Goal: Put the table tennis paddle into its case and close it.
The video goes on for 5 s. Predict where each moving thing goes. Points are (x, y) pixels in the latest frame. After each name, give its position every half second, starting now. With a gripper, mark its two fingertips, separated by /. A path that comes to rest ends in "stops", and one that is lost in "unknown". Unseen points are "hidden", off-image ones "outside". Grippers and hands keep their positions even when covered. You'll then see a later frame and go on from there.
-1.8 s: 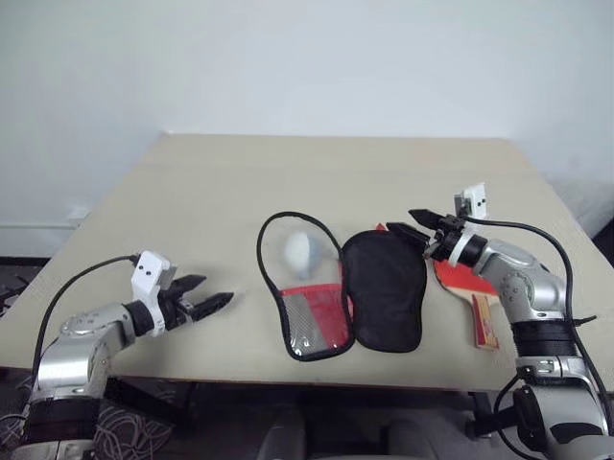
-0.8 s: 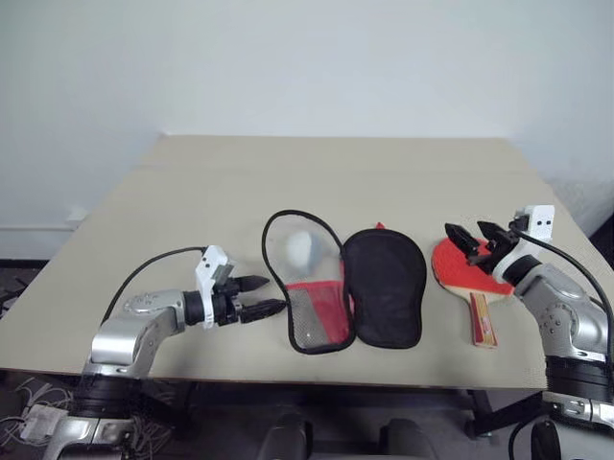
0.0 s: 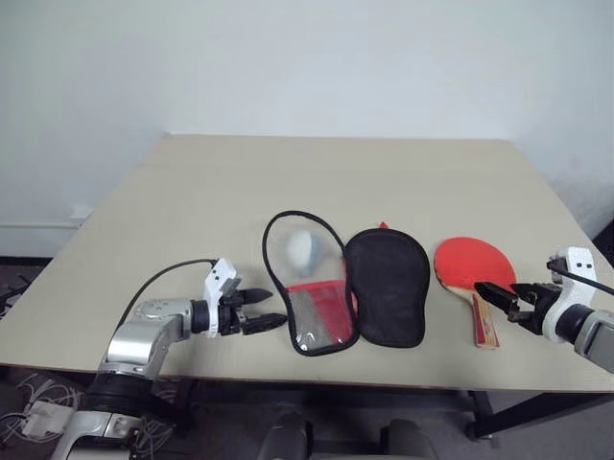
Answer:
red table tennis paddle: (476, 283) (476, 283) (470, 283) (474, 272) (452, 257) (391, 265) (380, 271) (386, 272) (389, 273) (387, 278) (388, 280)
left gripper: (273, 293)/(288, 318) (277, 287)/(292, 312) (276, 287)/(292, 312) (275, 287)/(292, 312) (276, 287)/(294, 312) (280, 285)/(297, 310) (284, 284)/(301, 309) (285, 284)/(302, 309) (286, 284)/(302, 309) (287, 284)/(303, 309) (301, 270)/(320, 293)
right gripper: (474, 284)/(509, 285) (473, 313)/(508, 315) (470, 311)/(492, 312) (473, 298)/(485, 298) (449, 285)/(460, 283) (391, 296)/(403, 293) (380, 303)/(391, 299) (386, 304)/(398, 301) (389, 306)/(400, 303) (384, 298)/(404, 296) (413, 209)/(428, 213)

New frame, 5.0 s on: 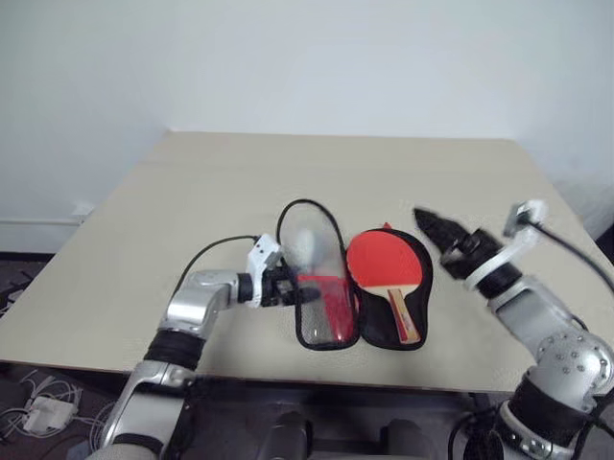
red table tennis paddle: (388, 280) (388, 280) (389, 280) (390, 281) (391, 281) (393, 286) (396, 298) (407, 325) (401, 323) stops
red and black paddle case: (355, 281) (387, 286) (388, 286) (390, 286) (391, 287) (393, 292) (397, 304) (409, 333) (403, 333) stops
blue and white plush keychain: (306, 249) (317, 229) (319, 230) (321, 231) (322, 232) (326, 236) (331, 244) (339, 262) (335, 262) hidden (335, 264)
left gripper: (301, 270)/(320, 293) (354, 255)/(377, 277) (368, 268)/(386, 283) (383, 280)/(394, 289) (394, 291)/(401, 295) (388, 303)/(394, 307) (384, 322)/(390, 326) (391, 355)/(398, 360) (373, 343)/(379, 349) (382, 300)/(400, 319) (404, 293)/(429, 325)
right gripper: (413, 209)/(428, 213) (469, 173)/(479, 173) (466, 180)/(475, 180) (462, 187)/(471, 187) (459, 194)/(467, 194) (454, 194)/(462, 194) (448, 195)/(456, 195) (440, 199)/(448, 199) (434, 197)/(443, 196) (428, 187)/(436, 185) (417, 177)/(425, 175)

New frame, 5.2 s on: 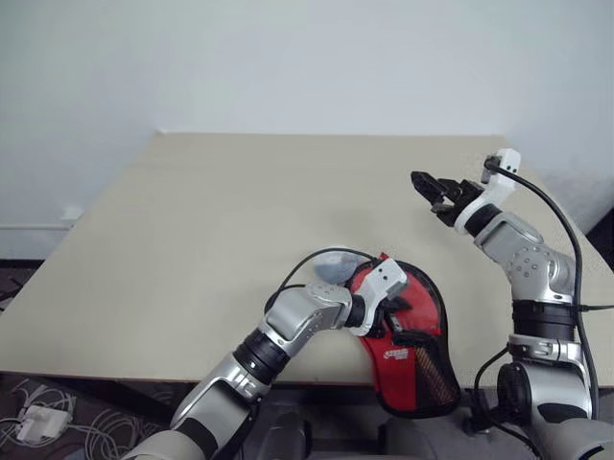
blue and white plush keychain: (335, 264) (333, 264) (331, 264) (330, 262) (337, 246) (367, 231) (428, 243) (475, 277) (500, 330) (507, 363) (508, 404)
left gripper: (412, 306)/(436, 340) (412, 313)/(436, 346) (411, 315)/(432, 347) (411, 316)/(431, 347) (410, 315)/(430, 346) (407, 310)/(427, 340) (403, 299)/(423, 329) stops
right gripper: (412, 174)/(419, 172) (377, 213)/(384, 210) (349, 250)/(354, 246) (336, 263)/(342, 258) (344, 243)/(349, 239) (376, 230)/(379, 226) (439, 246)/(443, 241) (485, 284)/(490, 279) (509, 339)/(514, 335) (520, 380)/(525, 375) (527, 421)/(533, 412)

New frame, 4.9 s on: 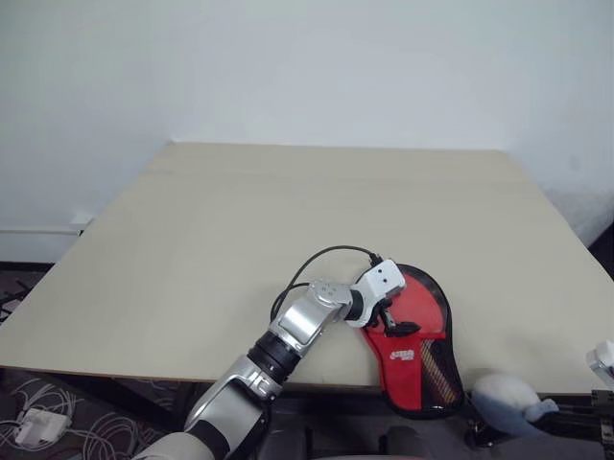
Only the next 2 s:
blue and white plush keychain: (509, 403) (501, 404) (486, 400) (470, 408) (421, 428)
left gripper: (400, 298)/(421, 328) (399, 298)/(420, 328) (392, 293)/(412, 323) (375, 281)/(395, 310) (345, 263)/(366, 289)
right gripper: (528, 422)/(533, 413) (523, 420)/(529, 410) (502, 371)/(515, 354) (479, 286)/(502, 275) (446, 218)/(476, 209)

